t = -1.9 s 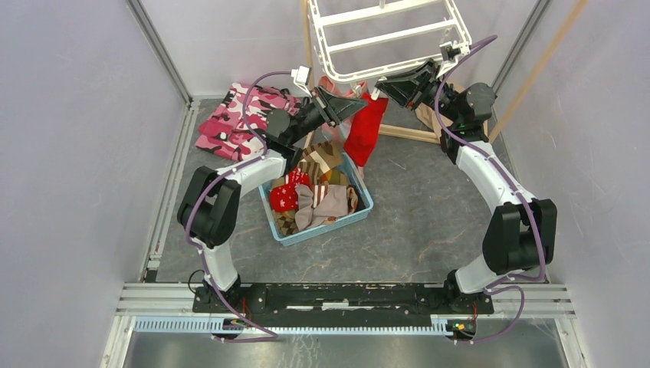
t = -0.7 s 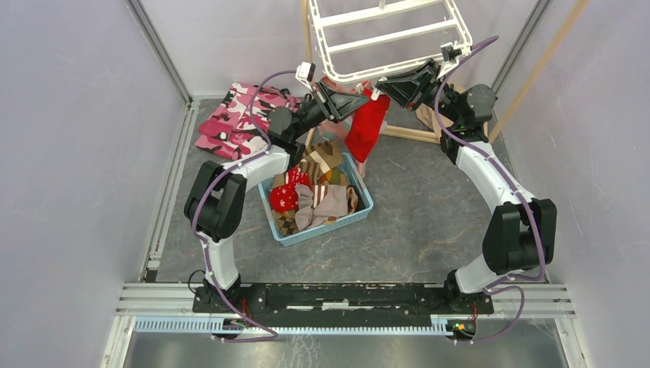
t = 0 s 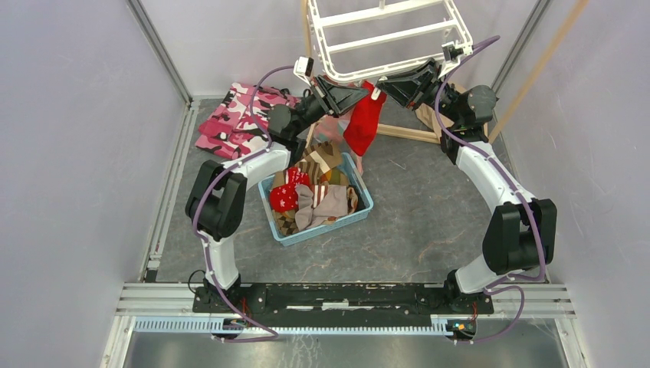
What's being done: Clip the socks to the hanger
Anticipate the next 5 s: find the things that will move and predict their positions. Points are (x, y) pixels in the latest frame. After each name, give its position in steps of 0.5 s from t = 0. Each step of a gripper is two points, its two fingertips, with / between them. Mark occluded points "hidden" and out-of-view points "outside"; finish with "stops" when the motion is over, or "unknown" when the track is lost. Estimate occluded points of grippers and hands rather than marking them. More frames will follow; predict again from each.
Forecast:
plain red sock: (364, 121) (362, 121) (364, 124) (374, 118) (374, 118) stops
red sock with white pattern: (288, 192) (288, 192) (288, 192) (288, 192) (288, 192) (288, 192) (288, 192) (290, 188) (294, 183) (299, 181) (328, 184)
robot's left gripper: (369, 90)/(369, 90) (368, 90)/(368, 90) (370, 95)/(368, 93) (363, 107)/(364, 104) (344, 119)/(350, 121) (306, 136)/(321, 140) (294, 171)/(301, 170) (291, 175)/(304, 171) (293, 171)/(293, 171) (300, 161)/(300, 161) (337, 164)/(337, 164)
robot's right gripper: (377, 83)/(378, 81) (376, 86)/(379, 80) (375, 96)/(383, 83) (383, 107)/(396, 94) (388, 114)/(404, 99) (393, 133)/(411, 117) (390, 157)/(408, 145) (389, 158)/(406, 148) (386, 157)/(404, 147) (379, 159)/(393, 145) (357, 170)/(365, 143)

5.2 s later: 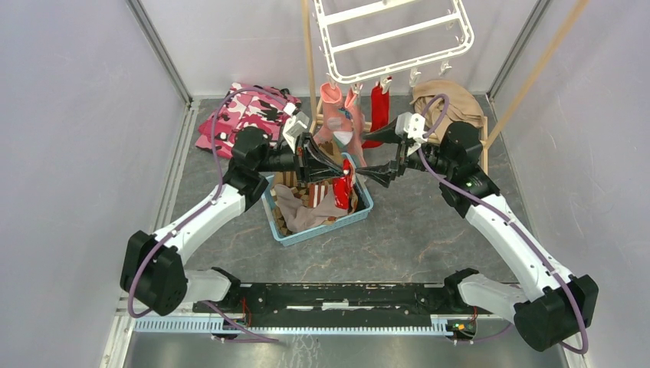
red sock with white pattern: (343, 186) (340, 185) (338, 181) (337, 178) (335, 182) (336, 182) (339, 178) (340, 176) (341, 173) (340, 170) (344, 178)
robot's left gripper: (345, 172)/(345, 172) (345, 173)/(345, 173) (344, 164)/(344, 164) (321, 146)/(328, 167) (330, 153)/(334, 174) (337, 171)/(337, 171) (337, 172)/(337, 172) (337, 173)/(337, 173) (338, 169)/(338, 169) (337, 169)/(337, 169) (331, 154)/(336, 173)
robot's right gripper: (356, 169)/(363, 138) (348, 178)/(351, 153) (346, 171)/(346, 170) (345, 171)/(345, 170) (344, 173)/(344, 172) (344, 174)/(345, 169) (365, 151)/(380, 134) (356, 171)/(366, 151) (352, 167)/(359, 150) (354, 158)/(354, 158) (364, 148)/(364, 148)

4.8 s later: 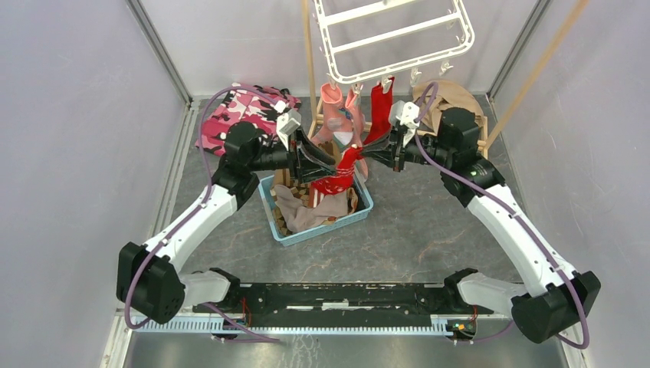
red sock with white pattern: (338, 175) (355, 184) (355, 181) (352, 180) (346, 181) (344, 184) (347, 187) stops
robot's left gripper: (335, 162)/(337, 171) (334, 145)/(340, 168) (349, 142)/(360, 157) (359, 153)/(361, 157) (358, 157)/(358, 157) (348, 161)/(348, 161) (351, 168)/(351, 168) stops
robot's right gripper: (360, 150)/(360, 150) (366, 151)/(366, 151) (365, 150)/(365, 150) (365, 150)/(365, 150) (365, 157)/(368, 147) (367, 168)/(375, 142) (363, 164)/(366, 152) (358, 165)/(359, 158) (361, 163)/(362, 156) (361, 168)/(362, 161) (361, 165)/(361, 165)

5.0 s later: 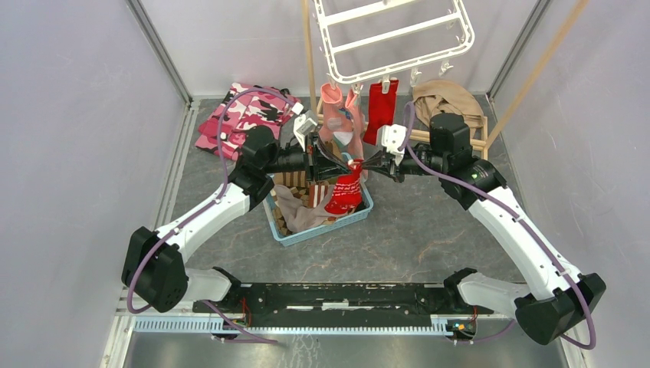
red sock with white pattern: (346, 189) (343, 185) (344, 182) (348, 176) (349, 174) (351, 172) (353, 169) stops
robot's left gripper: (352, 169)/(352, 169) (348, 161)/(348, 161) (345, 160)/(345, 160) (347, 155)/(347, 155) (349, 155)/(349, 155) (353, 152)/(353, 152) (355, 148)/(355, 148) stops
robot's right gripper: (361, 165)/(361, 165) (363, 169)/(364, 162) (394, 134)/(405, 117) (415, 106)/(438, 86) (411, 103)/(429, 82) (410, 91)/(424, 71) (404, 84)/(417, 64) stops

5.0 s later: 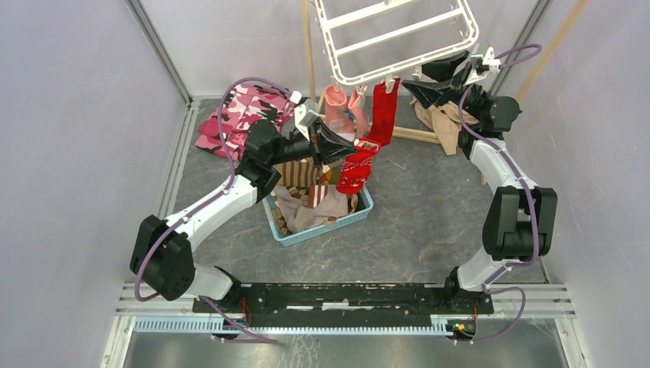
plain red sock: (383, 113) (377, 113) (375, 113) (373, 113) (370, 112) stops
red sock with white pattern: (355, 168) (355, 169) (355, 169) (356, 167) (362, 152) (367, 141) (370, 135) (373, 130) (374, 126) (376, 124) (379, 123)
robot's left gripper: (359, 148)/(359, 148) (359, 149)/(359, 149) (359, 149)/(359, 149) (359, 149)/(359, 149) (370, 127)/(370, 127) (375, 114)/(375, 114) (383, 106)/(383, 106) (382, 103)/(382, 103) (383, 105)/(383, 105) (385, 100)/(385, 100) (387, 98)/(387, 98)
robot's right gripper: (404, 80)/(413, 64) (405, 81)/(413, 66) (406, 78)/(411, 69) (407, 77)/(410, 72) (404, 79)/(406, 75) (402, 78)/(404, 75) (398, 79)/(400, 76) stops

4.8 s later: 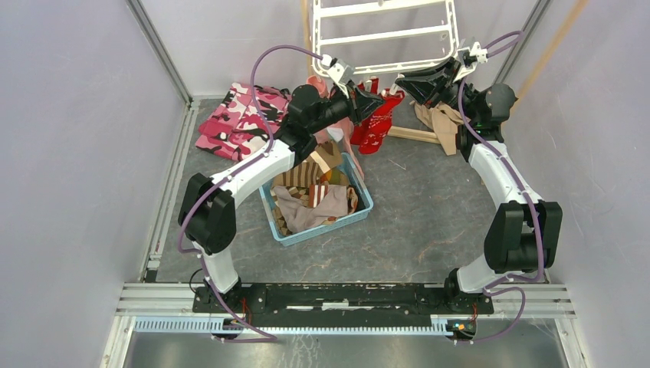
red sock with white pattern: (377, 122) (378, 121) (380, 117) (388, 115) (390, 111) (399, 109) stops
robot's left gripper: (386, 99)/(386, 99) (389, 95)/(389, 95) (385, 92)/(388, 95) (370, 98)/(380, 108) (320, 106)/(336, 121) (300, 133)/(319, 140) (291, 163)/(308, 158) (292, 170)/(304, 165) (304, 173)/(318, 170) (310, 173)/(312, 173) (309, 155)/(309, 155)
robot's right gripper: (397, 80)/(399, 76) (395, 82)/(399, 75) (393, 92)/(405, 71) (400, 111)/(417, 89) (401, 132)/(419, 112) (404, 149)/(424, 134) (399, 175)/(419, 165) (398, 175)/(418, 166) (397, 174)/(416, 165) (393, 177)/(412, 167) (385, 174)/(402, 159)

